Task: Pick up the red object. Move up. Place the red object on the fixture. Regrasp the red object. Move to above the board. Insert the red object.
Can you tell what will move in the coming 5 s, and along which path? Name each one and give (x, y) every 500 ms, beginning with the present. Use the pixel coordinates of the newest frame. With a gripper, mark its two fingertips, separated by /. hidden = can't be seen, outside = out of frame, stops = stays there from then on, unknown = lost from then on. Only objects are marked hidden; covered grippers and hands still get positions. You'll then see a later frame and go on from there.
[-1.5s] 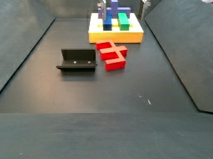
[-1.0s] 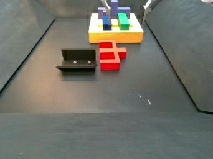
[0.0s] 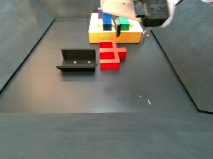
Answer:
red three-pronged block: (111, 55) (111, 55) (111, 55) (111, 55) (111, 55) (111, 55) (111, 55) (112, 53) (111, 54) (110, 50) (110, 46)
gripper: (118, 36)/(140, 43) (120, 36)/(136, 46) (123, 38)/(133, 49) (122, 41)/(128, 52) (120, 46)/(125, 57) (121, 48)/(124, 59) (120, 49)/(123, 60) (122, 51)/(123, 56) (121, 52)/(122, 57) (120, 52)/(121, 57) (122, 42)/(123, 47)

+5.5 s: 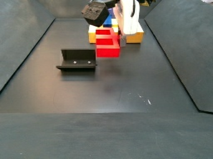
red three-pronged block: (109, 42) (101, 35) (94, 30) (88, 26) (82, 25) (77, 25) (75, 24) (78, 23) (83, 24) (80, 25) (77, 26)
gripper: (120, 40)/(121, 45) (113, 33)/(117, 38) (104, 27)/(110, 32) (96, 22)/(104, 26) (87, 21)/(97, 24) (79, 21)/(90, 23) (75, 20)/(86, 22) (76, 18)/(88, 19) (77, 16)/(88, 16) (76, 15)/(87, 15) (71, 14)/(83, 13)

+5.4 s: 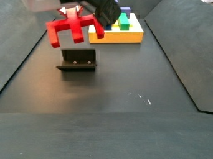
red three-pronged block: (75, 27) (76, 39) (77, 49) (74, 53) stops
gripper: (66, 17)/(77, 15) (68, 27)/(79, 25) (69, 38)/(79, 36) (62, 42)/(81, 40) (60, 42)/(83, 39) (60, 42)/(83, 39) (60, 42)/(83, 39) (60, 43)/(84, 40) (60, 43)/(83, 40) (55, 34)/(80, 31) (53, 24)/(78, 21)

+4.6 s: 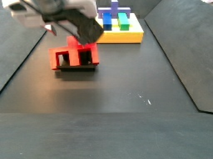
red three-pronged block: (74, 53) (74, 53) (74, 53) (74, 53) (74, 53) (74, 53) (74, 53) (74, 53) (73, 53) (71, 53) (69, 51)
gripper: (54, 31)/(79, 28) (53, 22)/(77, 19) (50, 14)/(75, 12) (49, 9)/(75, 9) (48, 15)/(76, 16) (51, 19)/(78, 20) (54, 32)/(80, 34) (59, 40)/(83, 40) (60, 44)/(84, 44) (67, 44)/(77, 44) (64, 43)/(75, 43)

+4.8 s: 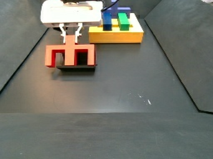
red three-pronged block: (70, 52) (68, 50) (66, 50) (57, 23) (50, 0) hidden hidden hidden (117, 1) (116, 3) (115, 6)
gripper: (65, 43)/(76, 43) (63, 41)/(73, 41) (61, 42)/(72, 41) (51, 4)/(64, 3) outside outside outside outside outside outside outside

